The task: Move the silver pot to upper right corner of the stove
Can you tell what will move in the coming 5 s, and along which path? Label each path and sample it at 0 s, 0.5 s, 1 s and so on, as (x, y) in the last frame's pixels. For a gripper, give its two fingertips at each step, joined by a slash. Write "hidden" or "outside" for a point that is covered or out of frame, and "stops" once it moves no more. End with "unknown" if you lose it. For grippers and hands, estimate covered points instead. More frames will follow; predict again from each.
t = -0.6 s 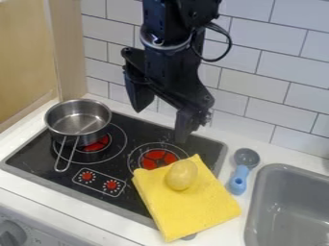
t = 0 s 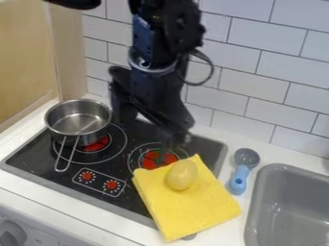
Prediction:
silver pot: (78, 125) (78, 125) (78, 125) (78, 125) (78, 125) (74, 127) (71, 128) (93, 118) (131, 101) (169, 91) (185, 112)
black robot gripper: (124, 129)/(160, 163) (104, 121)/(139, 152) (85, 114)/(117, 141) (74, 119)/(104, 145) (80, 128)/(104, 147) (85, 132)/(101, 146) (89, 137)/(98, 144) (112, 130)/(117, 136) (147, 117)/(152, 122) (182, 111)/(186, 116) (195, 134)/(199, 140)

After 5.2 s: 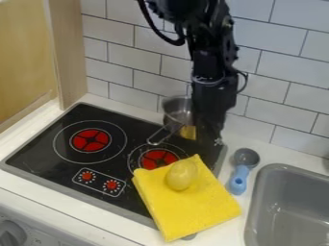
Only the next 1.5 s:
silver pot: (188, 120) (192, 132) stops
black robot gripper: (199, 143)/(203, 149) (200, 153)/(205, 158) (199, 150)/(205, 156) (199, 147)/(205, 154)

